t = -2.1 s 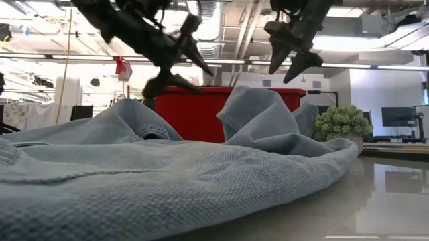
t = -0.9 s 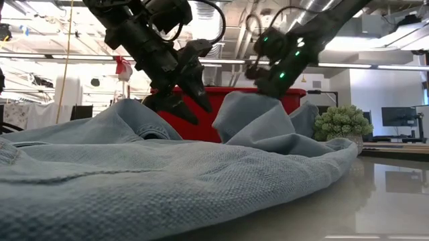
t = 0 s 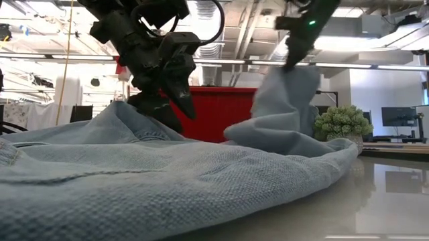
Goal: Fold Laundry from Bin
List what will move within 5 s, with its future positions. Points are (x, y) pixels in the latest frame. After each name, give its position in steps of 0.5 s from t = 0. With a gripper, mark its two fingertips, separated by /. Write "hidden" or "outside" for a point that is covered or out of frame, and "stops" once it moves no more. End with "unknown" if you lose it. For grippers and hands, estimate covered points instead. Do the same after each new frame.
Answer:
light blue jeans: (168, 165) (170, 165) (172, 164) (173, 165) (172, 166) (170, 167) (160, 161) (139, 133) (145, 108) (144, 113) (141, 121)
robot's left gripper: (182, 129)/(193, 117) (171, 128)/(177, 113) (127, 73)/(130, 56) outside outside outside outside outside outside outside outside
robot's right gripper: (284, 68)/(284, 68) (319, 49)/(320, 49) (345, 46)/(346, 46) (340, 45)/(341, 46) (337, 44)/(341, 46) (337, 44)/(341, 46) (337, 44)/(341, 46) outside outside outside outside

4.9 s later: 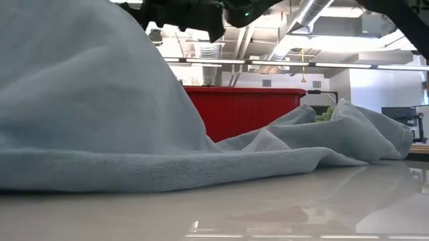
light blue jeans: (141, 120) (141, 122) (141, 122) (144, 122) (221, 112) (238, 112) (243, 111) (245, 110) (243, 110) (240, 109) (237, 104)
robot's left gripper: outside outside outside outside outside (92, 15)/(95, 0) (131, 52)/(136, 31) (143, 69)/(152, 45) (160, 63)/(167, 37) (171, 43)/(173, 14) (175, 47)/(177, 17)
robot's right gripper: outside outside outside/(37, 10) (82, 20)/(82, 24) (176, 22)/(176, 24) (215, 31)/(214, 33) (230, 33)/(229, 35) (230, 26)/(229, 29) (229, 26)/(228, 30) (230, 23)/(229, 26) (220, 6)/(219, 9)

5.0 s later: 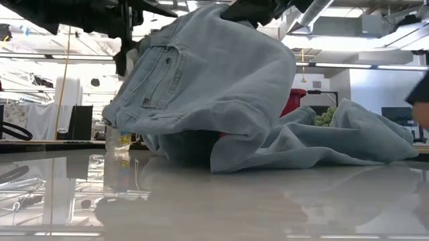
light blue jeans: (237, 104) (235, 95) (208, 94) (211, 94) (210, 94) (232, 88) (274, 78) (292, 74) (294, 73) (293, 71) (284, 77)
robot's left gripper: (175, 47)/(177, 17) outside outside outside outside outside outside outside outside outside outside
robot's right gripper: (220, 6)/(219, 9) (221, 7)/(220, 11) outside outside outside outside outside outside outside outside outside

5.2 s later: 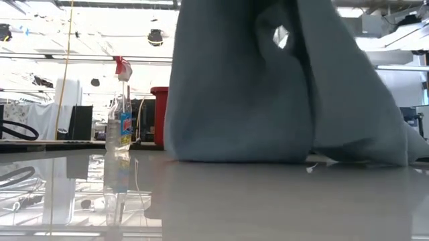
light blue jeans: (278, 82) (272, 98) (273, 106) (274, 114) (277, 118) (277, 116) (278, 117) (278, 118) (278, 116) (275, 113) (272, 110)
robot's left gripper: outside outside outside (199, 47)/(200, 46) (195, 77)/(195, 76) (196, 73)/(196, 72) (198, 67)/(198, 66) (199, 63)/(200, 62) (202, 54)/(203, 53) (199, 32)/(199, 30) (196, 19)/(196, 18)
robot's right gripper: outside outside outside/(239, 1) (243, 40)/(243, 44) (245, 62)/(245, 72) (268, 31)/(261, 59) outside/(242, 14) (225, 5)/(211, 20) (219, 35)/(213, 40) (229, 22)/(228, 23) (219, 21)/(218, 24)

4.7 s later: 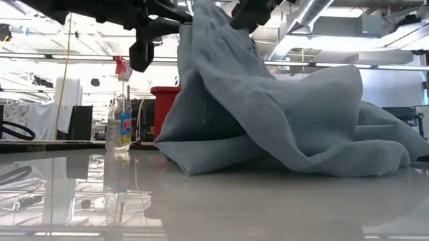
light blue jeans: (273, 111) (272, 110) (272, 110) (270, 108) (269, 105) (268, 103) (274, 106) (276, 110) stops
robot's left gripper: (197, 23)/(197, 22) (196, 20)/(196, 18) (195, 22)/(196, 20) (196, 12)/(196, 10) outside outside outside (201, 30)/(211, 5) (210, 27)/outside (201, 43)/(218, 7) (216, 51)/(231, 14)
robot's right gripper: (230, 19)/(229, 19) (222, 21)/(220, 26) (230, 6)/(215, 20) (229, 16)/(211, 27) (230, 17)/(206, 30) (204, 3)/(197, 8) (239, 18)/(236, 20) (249, 35)/(248, 38) (252, 38)/(250, 41) (251, 38)/(249, 40) (248, 39)/(247, 42)

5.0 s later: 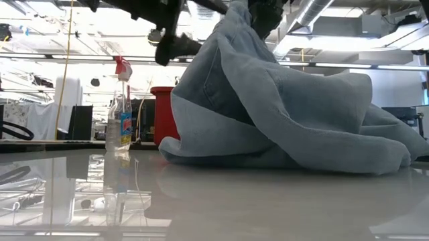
light blue jeans: (276, 111) (277, 110) (276, 110) (274, 110) (273, 110) (245, 100) (243, 91) (250, 83) (254, 74) (245, 62) (218, 57)
robot's left gripper: (216, 51)/(231, 14) (234, 24)/outside (227, 40)/(238, 2) (222, 52)/(235, 22) (228, 39)/(229, 37) outside outside outside outside outside outside
robot's right gripper: (248, 39)/(247, 42) (247, 39)/(246, 42) (244, 47)/(243, 49) (241, 44)/(241, 47) (247, 33)/(242, 49) outside/(275, 14) outside/(244, 18) outside outside outside outside

